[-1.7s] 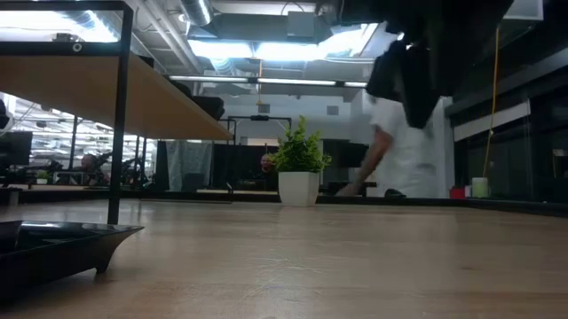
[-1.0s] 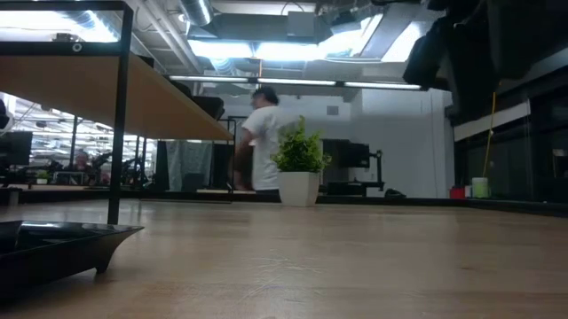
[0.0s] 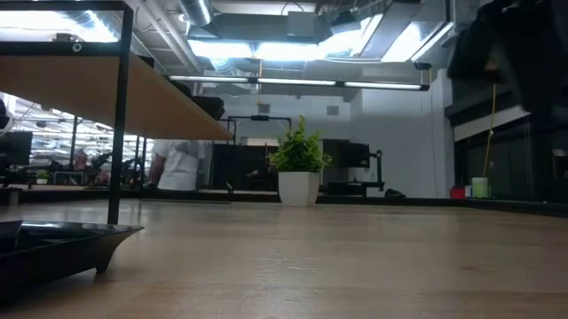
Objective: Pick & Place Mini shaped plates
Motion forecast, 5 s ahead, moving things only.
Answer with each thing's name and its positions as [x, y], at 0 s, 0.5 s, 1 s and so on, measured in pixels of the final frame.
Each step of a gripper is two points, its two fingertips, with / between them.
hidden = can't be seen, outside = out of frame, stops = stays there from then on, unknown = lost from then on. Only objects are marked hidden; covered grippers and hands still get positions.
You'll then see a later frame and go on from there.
robot's right gripper: outside/[537, 108] outside outside outside outside outside outside outside outside outside [521, 204]/[520, 204]

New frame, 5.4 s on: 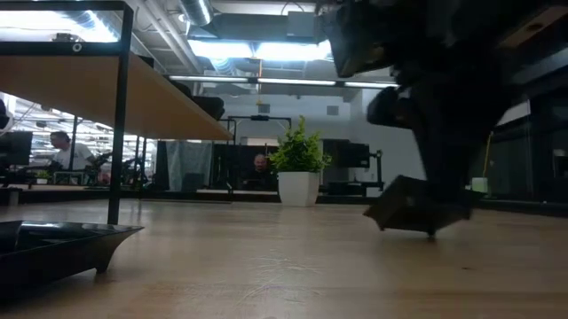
black mini plate: [419, 206] [358, 174] [296, 141] [222, 49] [166, 13] [138, 23] [138, 33] [138, 43] [137, 52] [134, 56] [132, 60]
robot's right gripper: [441, 199]/[440, 199] [393, 194]/[393, 194] [326, 154]/[325, 154] [234, 40]/[233, 40] [185, 1]/[185, 1] [151, 17]/[151, 17] [144, 29]/[144, 29] [153, 40]/[153, 40] [155, 45]/[155, 45] [150, 42]/[158, 45] [135, 26]/[147, 37]

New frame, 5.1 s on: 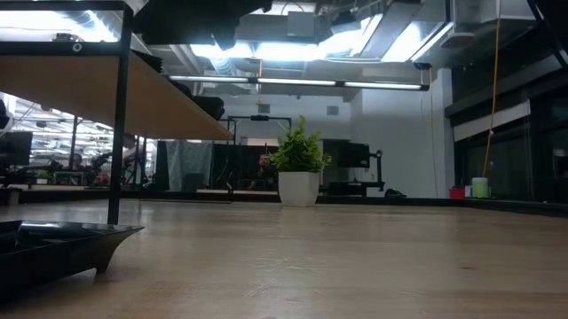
robot's right gripper: [135, 26]/[147, 36] outside/[152, 3] [243, 28]/[232, 46] [296, 46]/[273, 65] [335, 102]/[310, 122] [402, 82]/[361, 118] outside/[520, 194] outside outside outside outside

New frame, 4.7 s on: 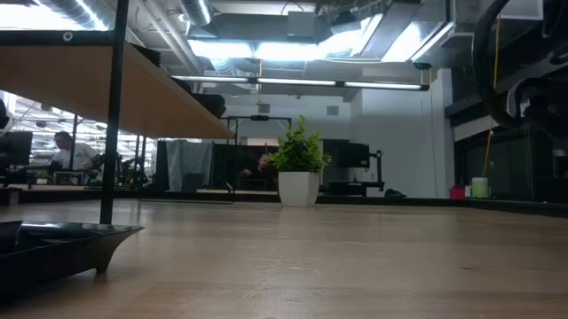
black mini plate: hidden hidden hidden hidden [550, 199] [464, 178] [353, 136] [264, 92] [199, 11] hidden [118, 37]
robot's right gripper: outside outside outside outside outside [466, 177]/[466, 177] [337, 136]/[336, 136] [269, 94]/[269, 94] [202, 15]/[202, 15] outside [134, 13]/[134, 13]

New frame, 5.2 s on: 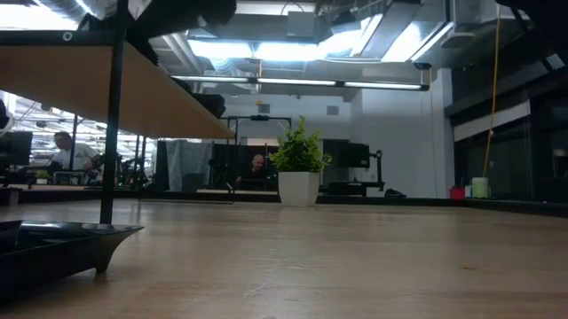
robot's right gripper: [135, 34]/[135, 33] [143, 38]/[143, 38] [140, 14]/[141, 13] [131, 18]/[132, 17] [137, 26]/[137, 25] [128, 18]/[131, 17] [122, 10]/[123, 10] outside outside outside outside

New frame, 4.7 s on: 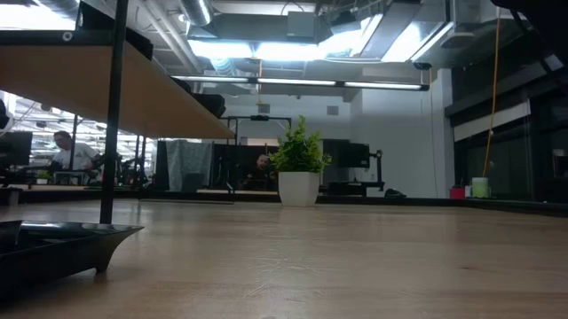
black mini plate: [121, 51] [121, 51] [121, 51] [121, 51] [121, 51] [121, 51] [121, 51] [122, 52] [127, 55] [143, 63] [145, 64]
black mini plate: [114, 35] [114, 35] [114, 35] [114, 35] [114, 35] [114, 35] [114, 35] [116, 37] [123, 43] [138, 51] [141, 54]
robot's left gripper: outside outside outside outside outside outside outside outside [81, 30]/[81, 30] [99, 38]/[99, 38] [104, 39]/[103, 39]
robot's right gripper: outside outside outside [329, 5]/[328, 6] [359, 70]/[356, 72] [358, 73]/[356, 75] [359, 78]/[357, 80] [359, 78]/[357, 80] [359, 79]/[357, 80] [344, 66]/[342, 68] [244, 62]/[244, 63]

